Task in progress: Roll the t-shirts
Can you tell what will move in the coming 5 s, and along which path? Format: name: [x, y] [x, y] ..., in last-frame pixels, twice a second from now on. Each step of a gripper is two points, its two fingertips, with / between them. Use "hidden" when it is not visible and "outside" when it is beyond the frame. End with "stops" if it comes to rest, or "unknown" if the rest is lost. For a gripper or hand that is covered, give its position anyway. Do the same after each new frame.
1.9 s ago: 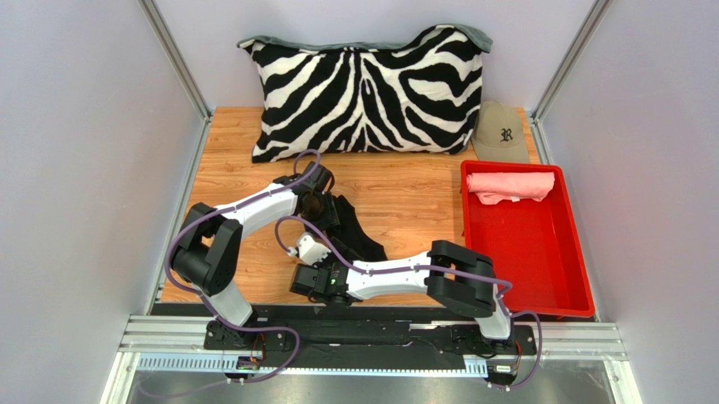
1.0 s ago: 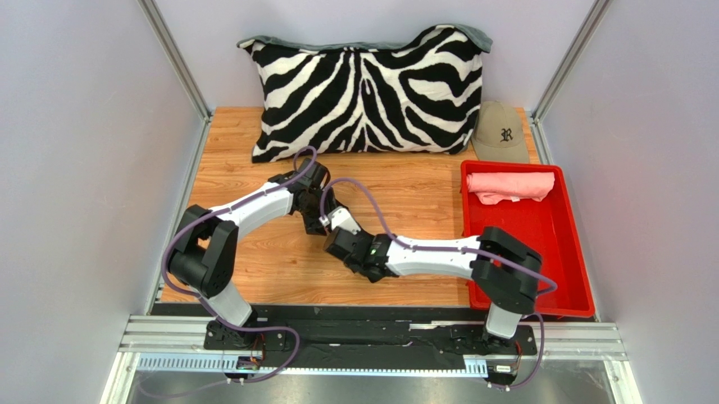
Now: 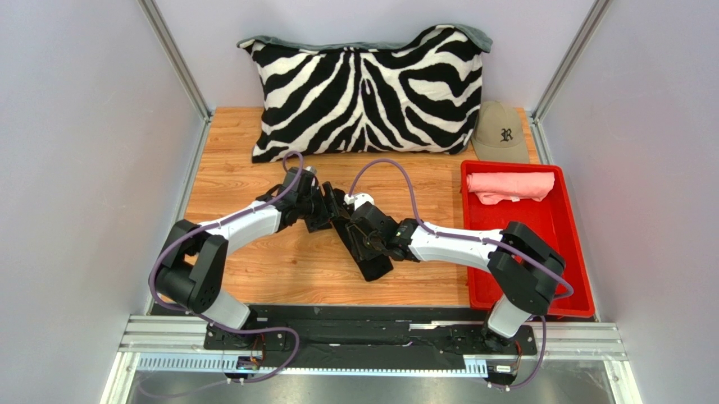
black t-shirt: [355, 233] [355, 233] [355, 234] [352, 236] [350, 237] [349, 238] [349, 239] [349, 239] [354, 239] [362, 238] [377, 220]
left gripper: [330, 227]/[339, 210] [329, 221]/[342, 207] [329, 221]/[342, 211] [325, 220]/[339, 211] [324, 219]/[338, 210] [324, 219]/[337, 210] [325, 219]/[338, 210] [325, 219]/[339, 210] [322, 215]/[336, 206] [317, 208]/[332, 199] [314, 213]/[328, 203]
right gripper: [358, 256]/[375, 246] [358, 256]/[375, 246] [355, 258]/[374, 246] [340, 268]/[364, 247] [340, 265]/[361, 247] [343, 260]/[361, 247] [345, 262]/[362, 248] [346, 262]/[363, 248] [348, 257]/[366, 246] [354, 251]/[373, 244] [360, 240]/[380, 237]

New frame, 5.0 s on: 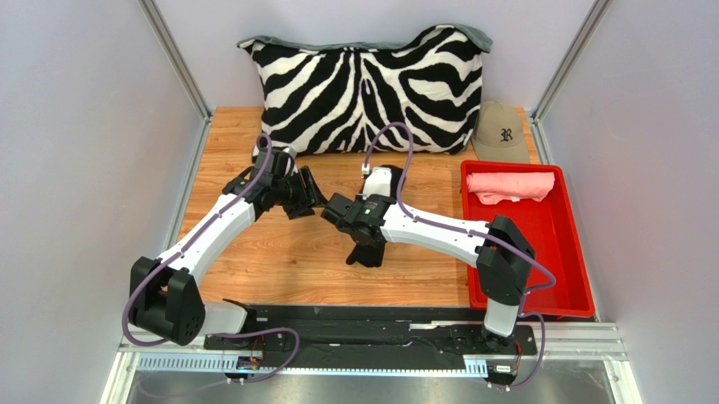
black t-shirt: [379, 217] [462, 197] [520, 213] [537, 230] [522, 243] [519, 236] [519, 223] [519, 215] stops
left gripper: [313, 214]/[328, 204] [315, 221]/[330, 213] [317, 224]/[331, 217] [317, 224]/[331, 217] [318, 224]/[332, 218] [319, 224]/[334, 218] [321, 223]/[335, 216] [324, 222]/[337, 215] stops
right gripper: [361, 239]/[381, 236] [450, 217]/[445, 197] [497, 225]/[494, 206] [516, 242]/[513, 222] [518, 251]/[515, 232] [515, 240]/[513, 222] [512, 228]/[510, 211] [511, 221]/[509, 204] stops

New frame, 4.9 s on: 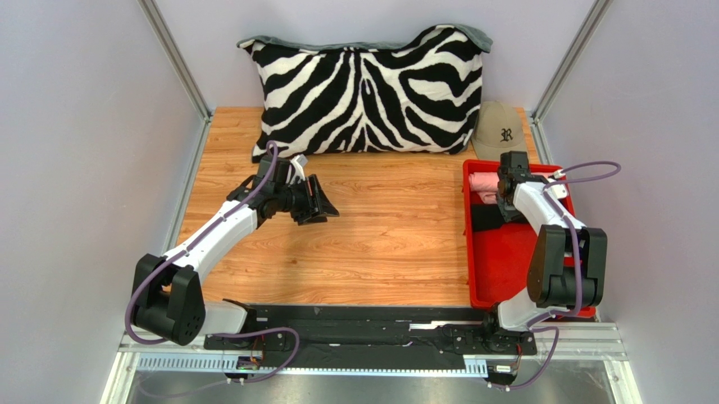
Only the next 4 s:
black t-shirt: [519, 213] [519, 210] [518, 200] [517, 191] stops
red plastic bin: [526, 236] [526, 236] [526, 229] [525, 222] stops
rolled pink t-shirt: [512, 185] [512, 184] [513, 178] [513, 170] stops
right gripper: [511, 221]/[509, 203] [510, 218]/[508, 200] [508, 209]/[506, 191] [505, 200]/[504, 182] [504, 197]/[502, 179] [504, 202]/[494, 166] [503, 203]/[489, 159] [501, 200]/[489, 156] [473, 198]/[449, 165]

